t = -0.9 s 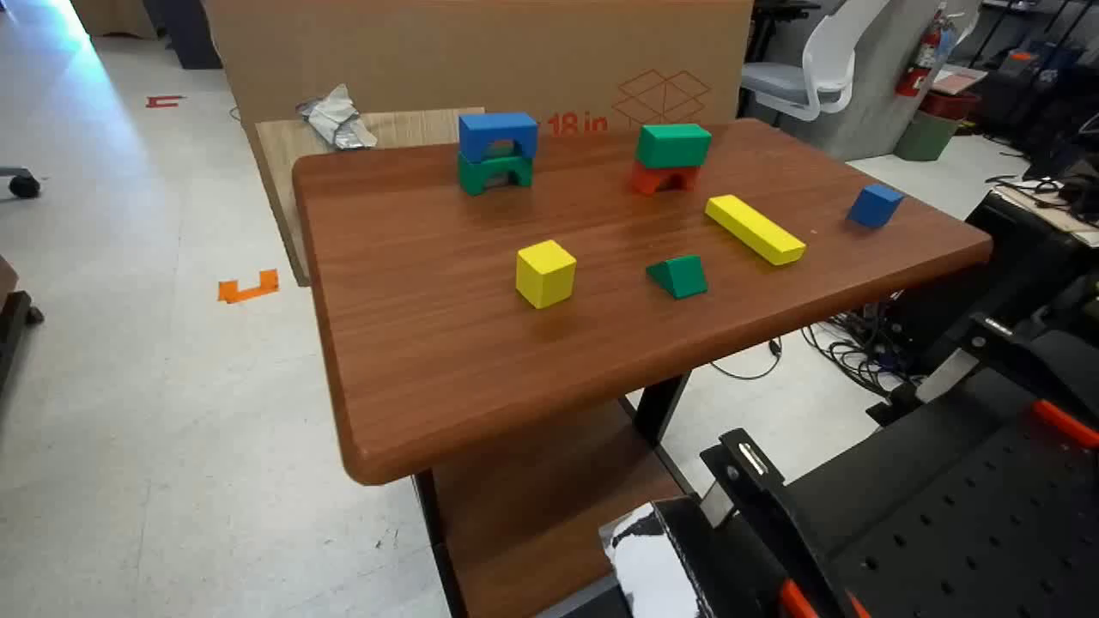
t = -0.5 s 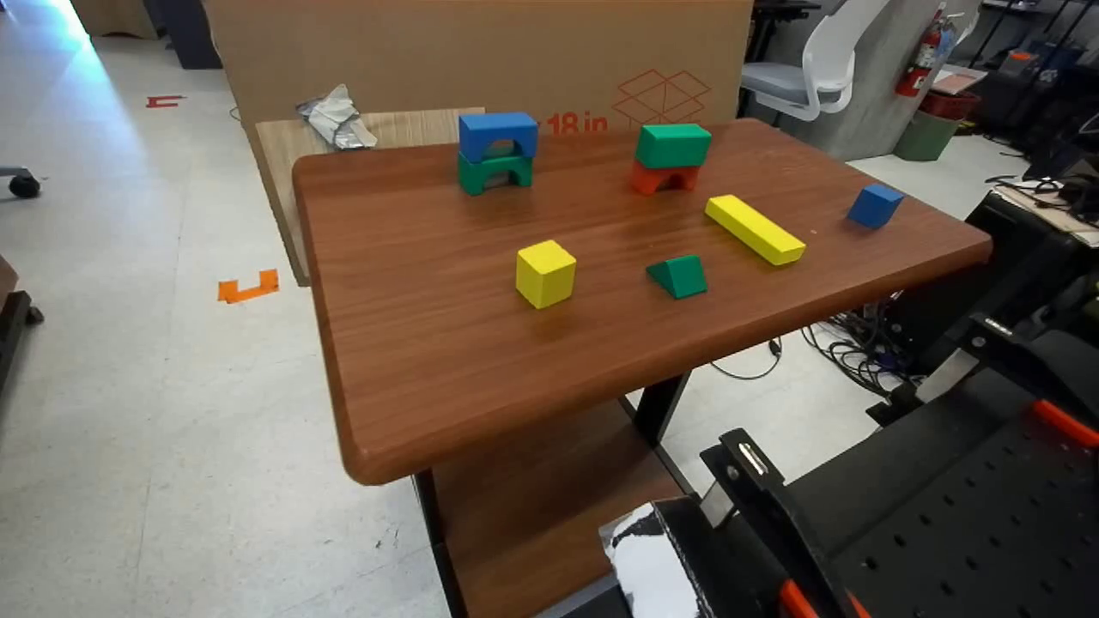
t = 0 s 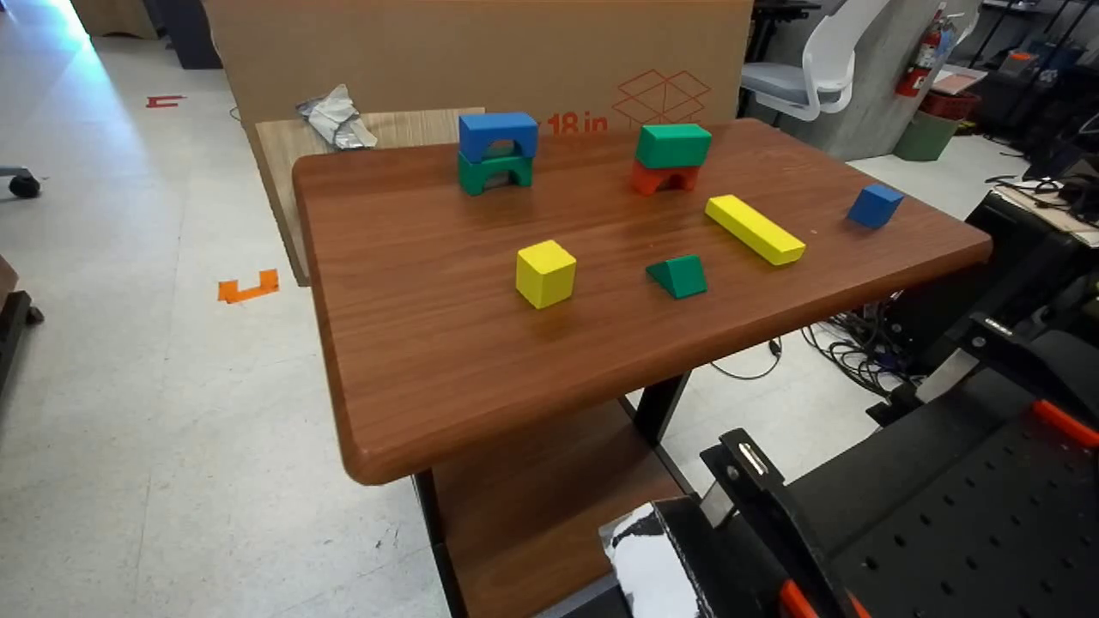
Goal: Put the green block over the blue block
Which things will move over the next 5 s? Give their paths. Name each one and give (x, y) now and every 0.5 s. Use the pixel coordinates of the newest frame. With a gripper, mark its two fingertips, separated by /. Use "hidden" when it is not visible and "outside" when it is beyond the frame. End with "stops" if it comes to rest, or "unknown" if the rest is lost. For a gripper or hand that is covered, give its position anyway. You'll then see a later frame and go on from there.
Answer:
green rectangular block: (673, 146) (673, 146) (673, 146) (673, 146) (673, 146) (673, 146) (673, 146) (673, 146) (672, 146) (667, 143) (626, 87)
black robot gripper: outside outside outside outside outside (650, 66)/(746, 67) (639, 94)/(730, 92) (628, 122)/(715, 117) (627, 140)/(701, 131) (633, 139)/(694, 131) (590, 82)/(656, 73)

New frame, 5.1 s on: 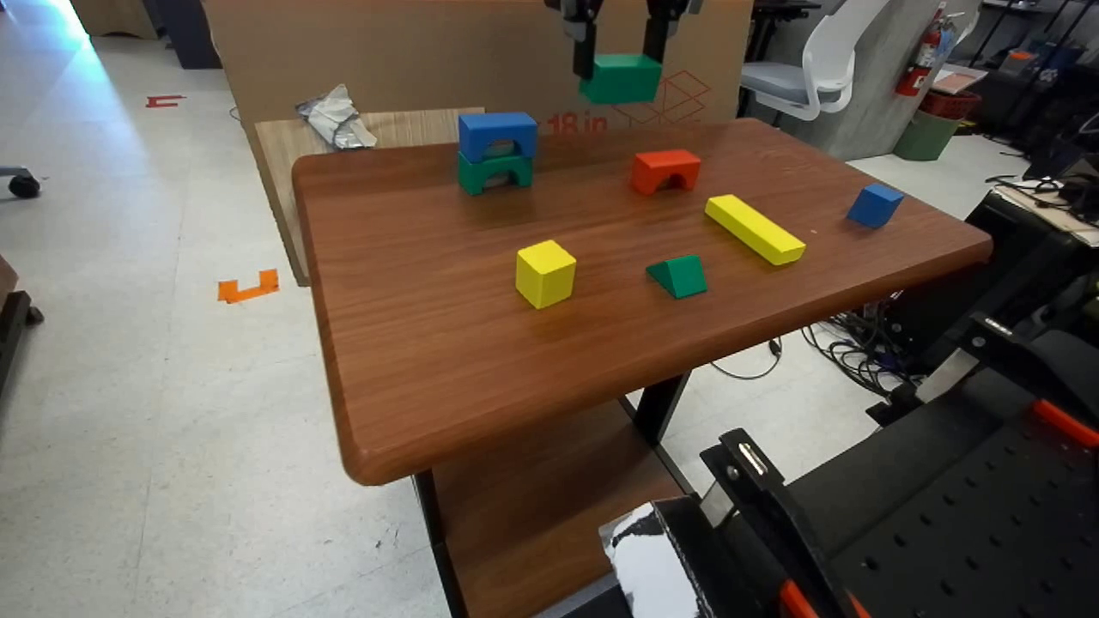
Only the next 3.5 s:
green rectangular block: (620, 79) (577, 49) (537, 50) (514, 69) (501, 88) (494, 97) stops
black robot gripper: (584, 74)/(651, 65) (536, 43)/(612, 37) (493, 44)/(574, 38) (470, 63)/(550, 57) (457, 83)/(536, 78) (448, 74)/(536, 71) (443, 47)/(544, 46) (438, 20)/(552, 20)

